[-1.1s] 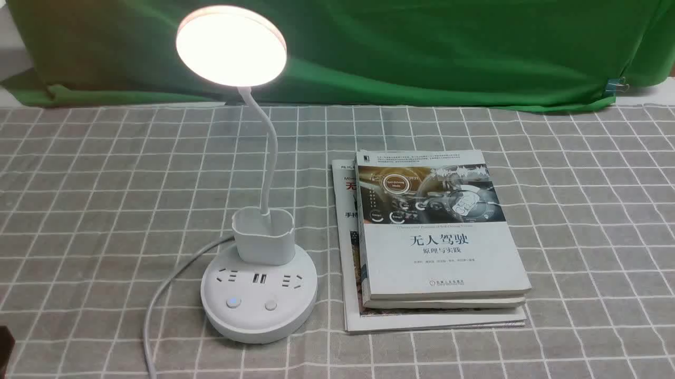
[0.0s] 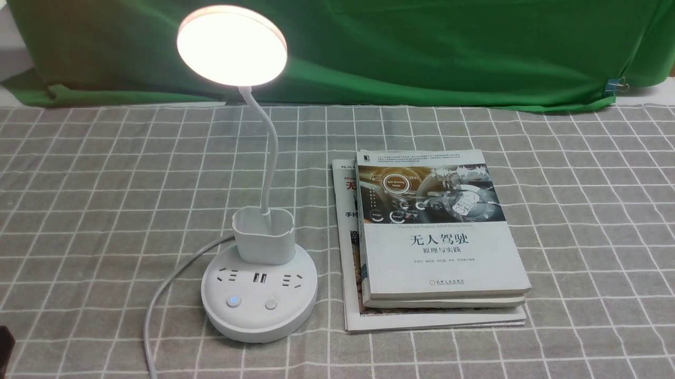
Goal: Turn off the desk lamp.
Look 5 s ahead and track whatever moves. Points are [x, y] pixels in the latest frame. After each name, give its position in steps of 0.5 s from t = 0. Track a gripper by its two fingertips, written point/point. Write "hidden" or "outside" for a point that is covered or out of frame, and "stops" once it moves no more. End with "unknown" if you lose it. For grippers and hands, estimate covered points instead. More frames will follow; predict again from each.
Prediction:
robot's left gripper: outside outside outside outside [139, 301]/[139, 301] [265, 314]/[265, 314] [275, 301]/[275, 301] [275, 299]/[275, 299] [276, 299]/[276, 300] [275, 300]/[275, 300] [233, 284]/[233, 284]

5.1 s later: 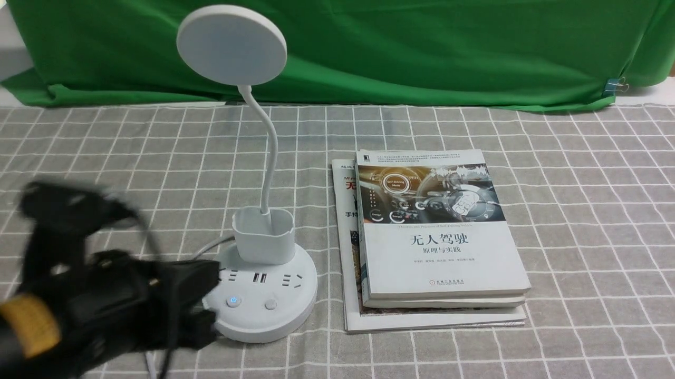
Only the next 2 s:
robot's left gripper: [211, 276]/[211, 276] [179, 300]/[179, 300] [51, 256]/[51, 256] [14, 337]/[14, 337] unknown

